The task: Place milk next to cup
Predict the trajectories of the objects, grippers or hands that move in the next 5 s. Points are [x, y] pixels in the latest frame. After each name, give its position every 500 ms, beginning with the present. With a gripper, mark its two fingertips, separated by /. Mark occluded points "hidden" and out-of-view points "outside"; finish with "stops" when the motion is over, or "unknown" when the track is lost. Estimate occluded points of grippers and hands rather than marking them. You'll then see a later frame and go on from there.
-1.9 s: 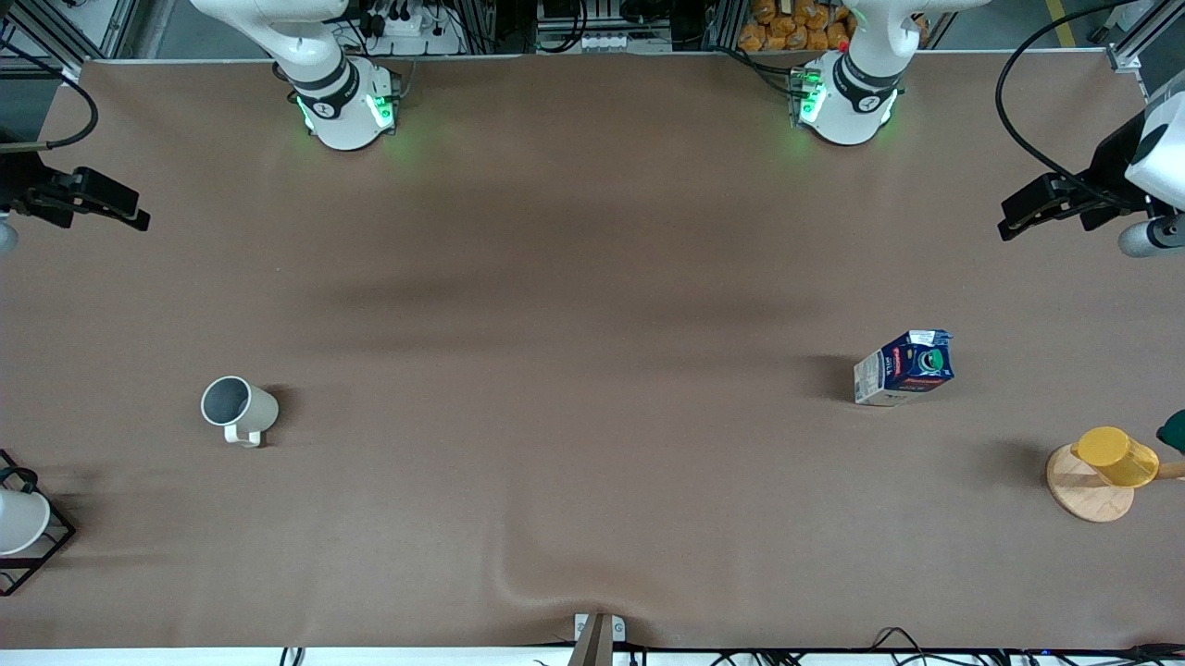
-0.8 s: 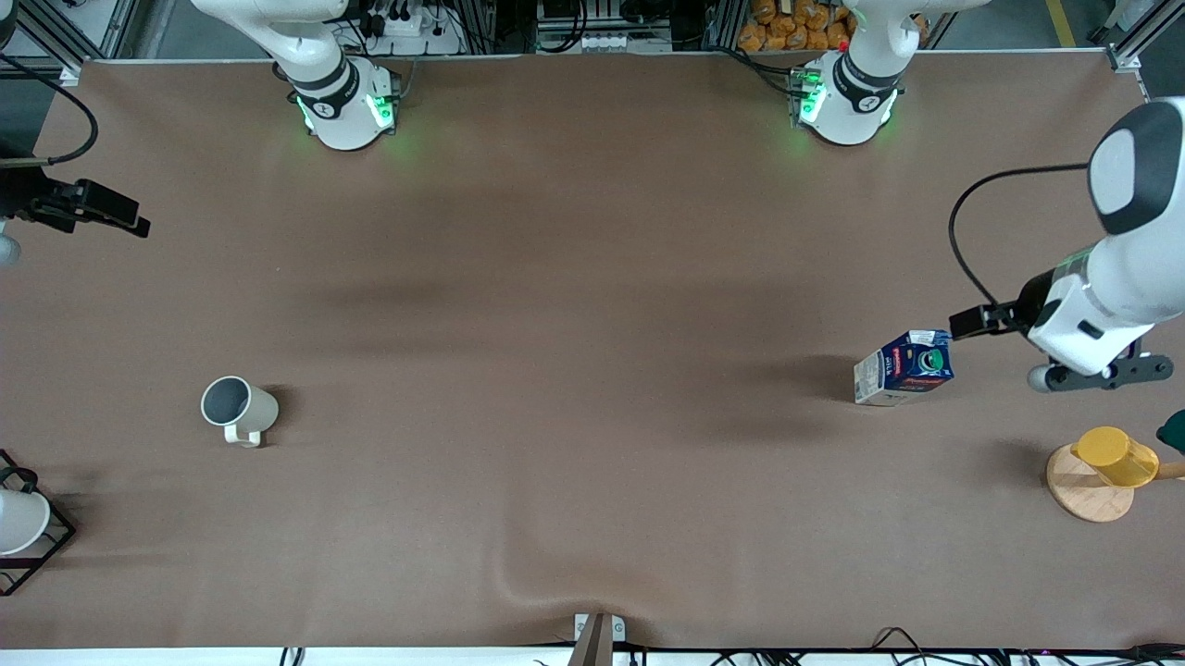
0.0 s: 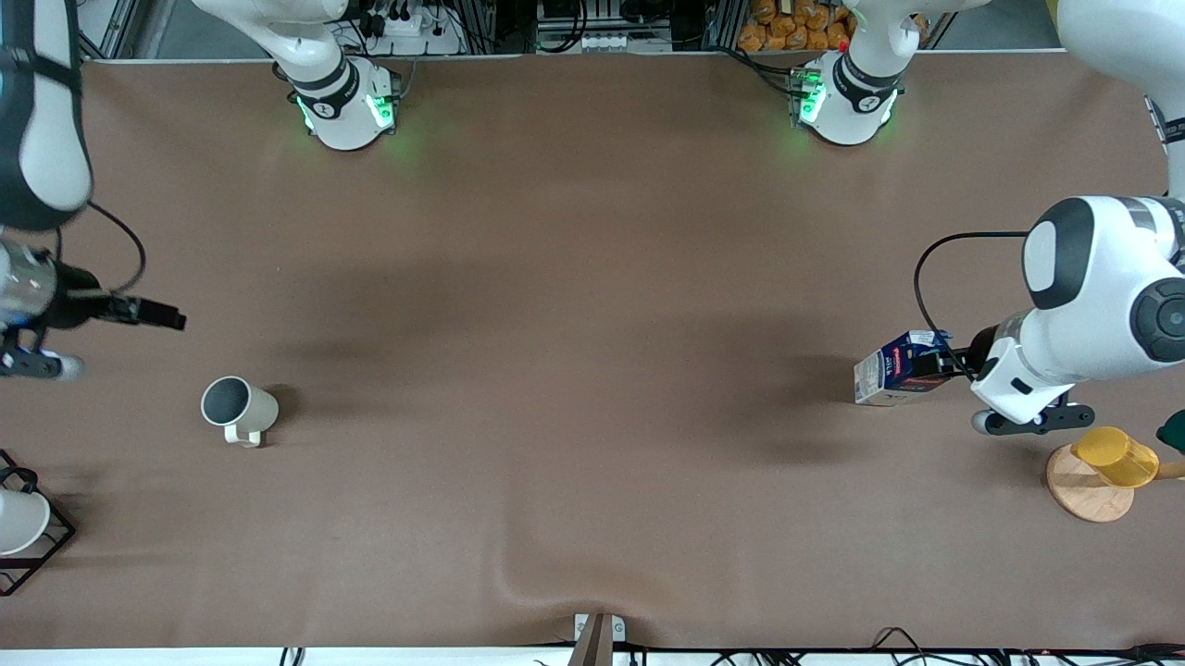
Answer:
grey mug: [239, 407] [239, 407] [239, 407] [243, 401] [247, 394] [254, 384] [332, 379] [437, 377] [517, 375] [546, 367] [566, 371]
blue and white milk carton: [904, 368] [904, 368] [904, 368] [901, 370] [898, 372] [900, 372] [894, 360] [887, 343] [851, 318] [839, 313] [835, 311]
robot's left gripper: [920, 371]/[979, 364] [908, 364]/[964, 358] [907, 360]/[962, 353] [908, 358]/[950, 353] [908, 359]/[935, 357] [907, 354]/[935, 353] [917, 336]/[948, 335] [914, 319]/[946, 319] [851, 279]/[885, 279] [834, 278]/[866, 278] [847, 280]/[879, 279]
robot's right gripper: [125, 317]/[184, 324] [161, 373]/[214, 377] [192, 381]/[241, 383] [219, 385]/[241, 386] [225, 391]/[228, 391] [222, 383]/[225, 383] [321, 366]/[324, 366] [447, 346]/[450, 347] [505, 362]/[508, 363] [532, 354]/[535, 355] [553, 354]/[555, 356]

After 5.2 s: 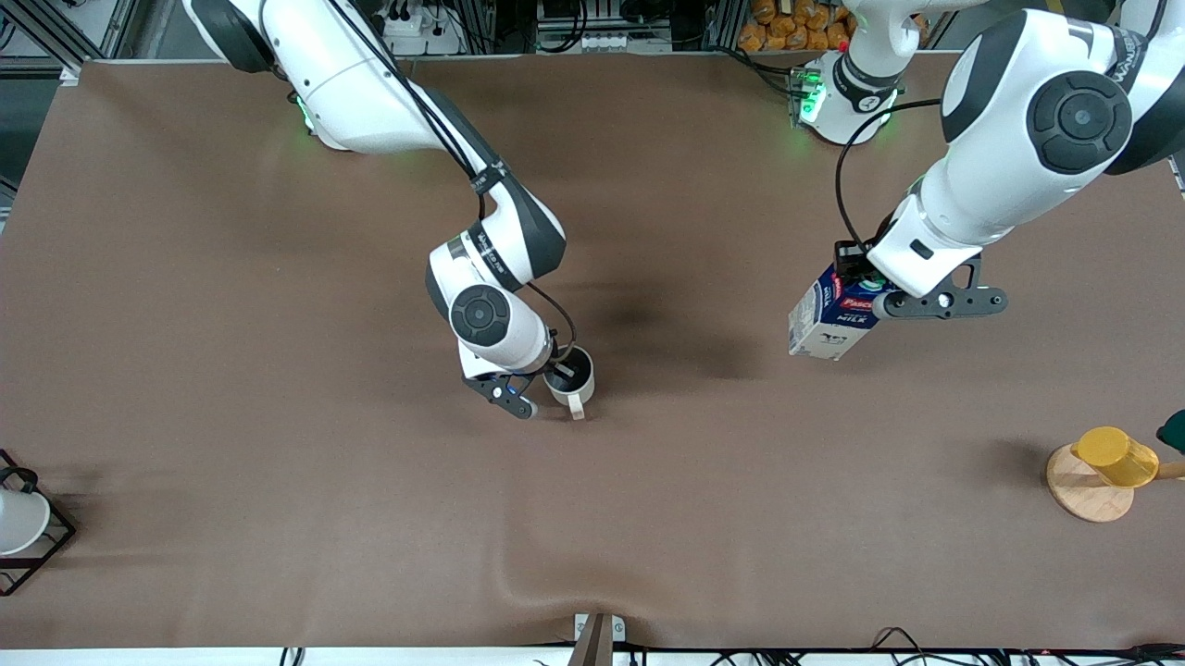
blue and white milk carton: [837, 311] [819, 307] [745, 305] [664, 302] [629, 303] [605, 308] [590, 313] [580, 317] stops
robot's left gripper: [845, 279]/[877, 278] [828, 277]/[859, 277] [745, 278]/[775, 275] [660, 280]/[687, 278] [626, 282]/[652, 280] [596, 288]/[621, 288] [583, 292]/[608, 292] [570, 297]/[595, 294] [566, 299]/[596, 296] [553, 301]/[608, 296] [600, 289]/[663, 279]
robot's right gripper: [557, 363]/[559, 365] [545, 363]/[568, 377] [488, 351]/[533, 381] [342, 353]/[397, 369] [163, 342]/[218, 345] [83, 273]/[150, 272] [69, 252]/[137, 250] stops

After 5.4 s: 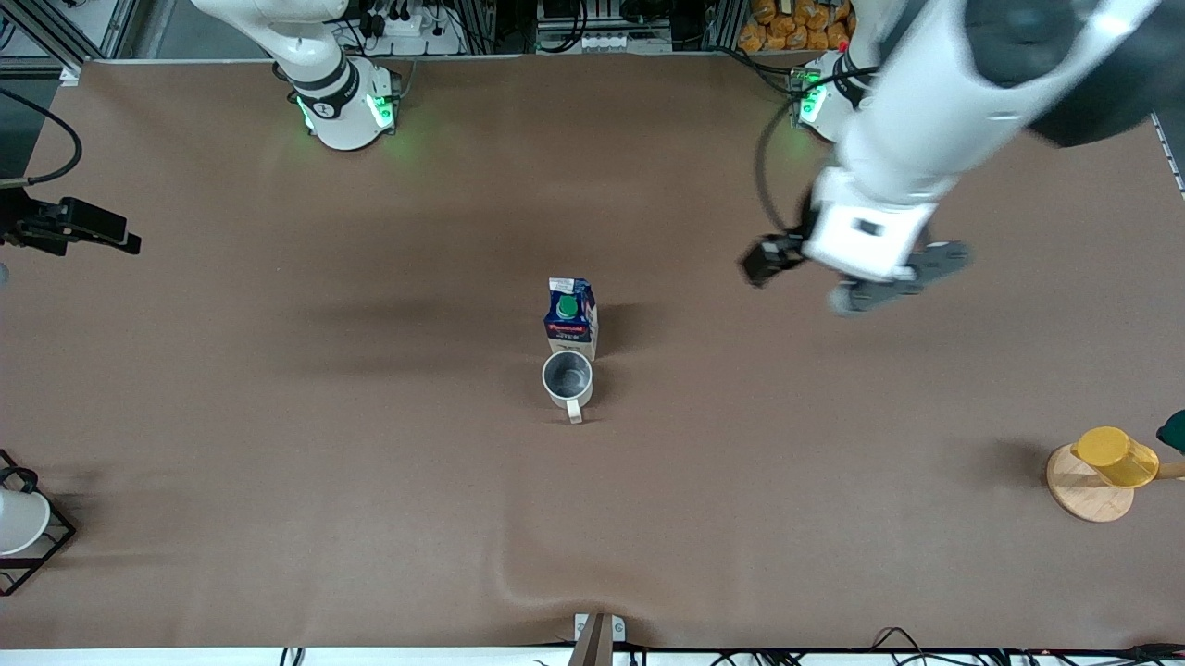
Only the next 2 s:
robot's left gripper: [756, 282]/[821, 256] [859, 314]/[922, 277] [918, 318]/[984, 281] [977, 292]/[1050, 267] [998, 270]/[1071, 249]

